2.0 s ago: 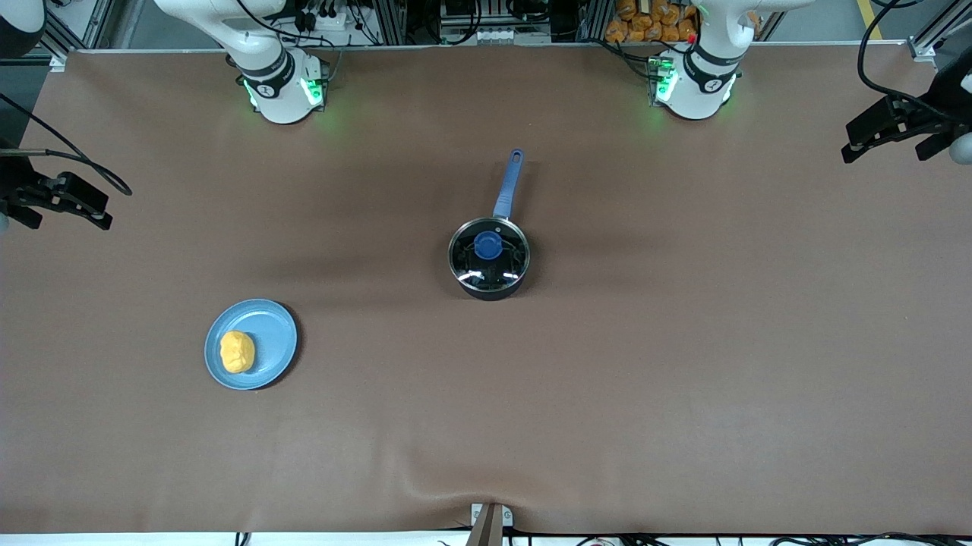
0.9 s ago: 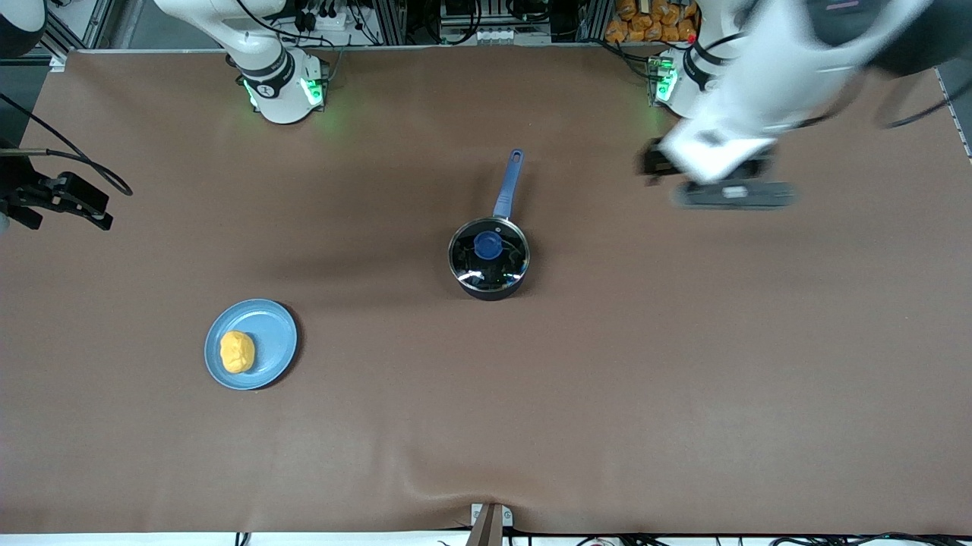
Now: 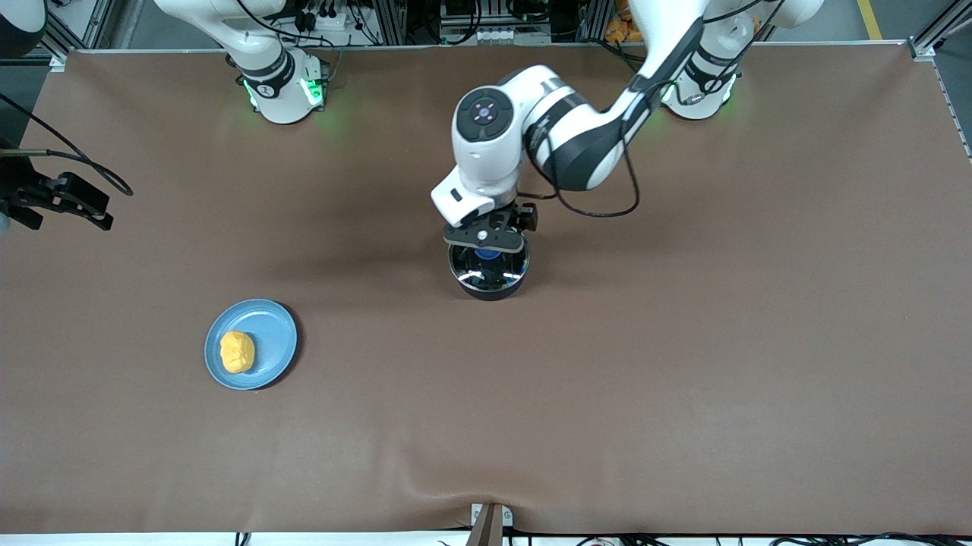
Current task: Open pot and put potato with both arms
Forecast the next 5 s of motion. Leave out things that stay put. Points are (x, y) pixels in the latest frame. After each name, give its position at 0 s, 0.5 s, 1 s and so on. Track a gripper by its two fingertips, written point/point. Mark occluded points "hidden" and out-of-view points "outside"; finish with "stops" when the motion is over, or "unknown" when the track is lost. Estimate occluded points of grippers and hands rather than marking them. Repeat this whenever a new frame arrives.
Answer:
glass lid with blue knob: (489, 255) (489, 255) (489, 255) (489, 255) (489, 255) (505, 259) (563, 274) (621, 289) (685, 302) (715, 304) (725, 305)
robot's left gripper: (470, 224)/(515, 230) (470, 239)/(514, 240) (470, 244)/(513, 242) (471, 245)/(513, 242) (467, 248)/(509, 245) (474, 247)/(500, 246) (492, 248)/(522, 247) (602, 280)/(636, 277) (686, 302)/(720, 298) (705, 304)/(738, 299) (717, 305)/(749, 301)
robot's right gripper: (43, 224)/(108, 225) (58, 236)/(120, 237) (71, 240)/(130, 240) (78, 248)/(135, 248) (79, 249)/(136, 249) (82, 251)/(138, 251) (81, 252)/(137, 252) (122, 277)/(175, 276) (171, 316)/(217, 316) (203, 334)/(243, 331) (207, 345)/(245, 342)

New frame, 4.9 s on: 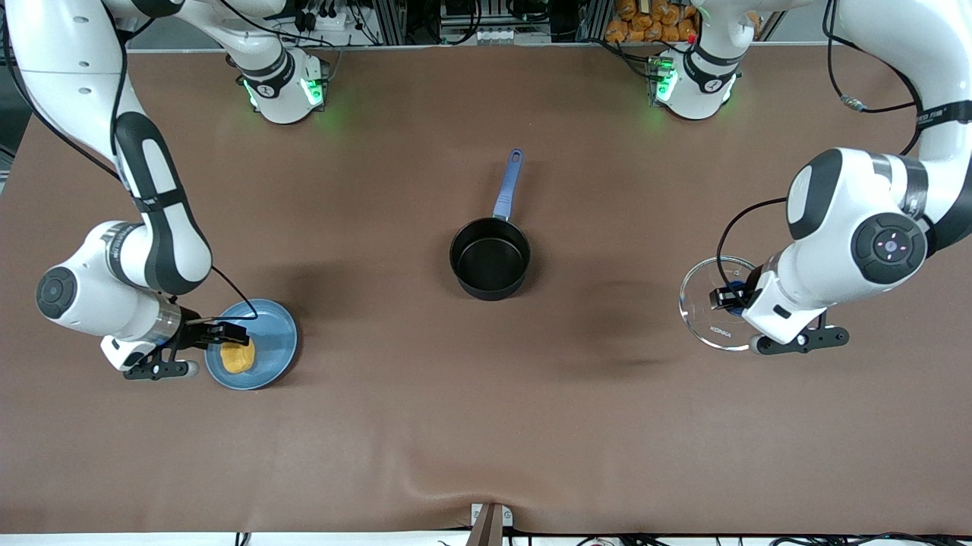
yellow potato: (237, 352) (237, 352) (240, 353) (278, 330) (343, 303) (439, 272) (479, 264) (487, 269) stops
robot's left gripper: (718, 304)/(750, 300) (723, 319)/(752, 315) (716, 316)/(744, 312) (711, 312)/(737, 307) (709, 311)/(734, 307) (702, 311)/(727, 307) (700, 312)/(728, 307) (707, 324)/(748, 318) (736, 303)/(785, 296) (747, 258)/(800, 250) (765, 229)/(822, 220)
robot's right gripper: (206, 344)/(244, 341) (216, 348)/(253, 346) (230, 347)/(251, 346) (237, 324)/(260, 325) (343, 289)/(367, 295) (432, 260)/(455, 265) (470, 250)/(492, 255) (479, 258)/(500, 262) (477, 259)/(500, 264) (468, 261)/(500, 269) (346, 217)/(395, 227)

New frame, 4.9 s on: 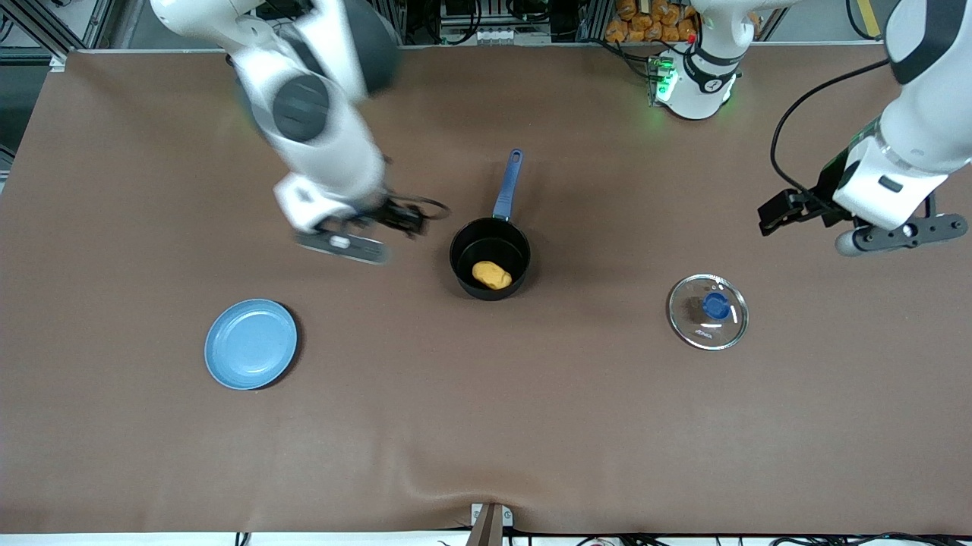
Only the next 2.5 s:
robot's left gripper: (763, 232)/(820, 223) (765, 205)/(826, 197) (756, 173)/(819, 167) (758, 178)/(821, 171) (769, 190)/(830, 182) (814, 194)/(875, 184)
robot's right gripper: (370, 225)/(415, 235) (186, 179)/(243, 187) (81, 182)/(147, 181) (74, 212)/(138, 209) (64, 220)/(127, 218) (20, 211)/(84, 213)

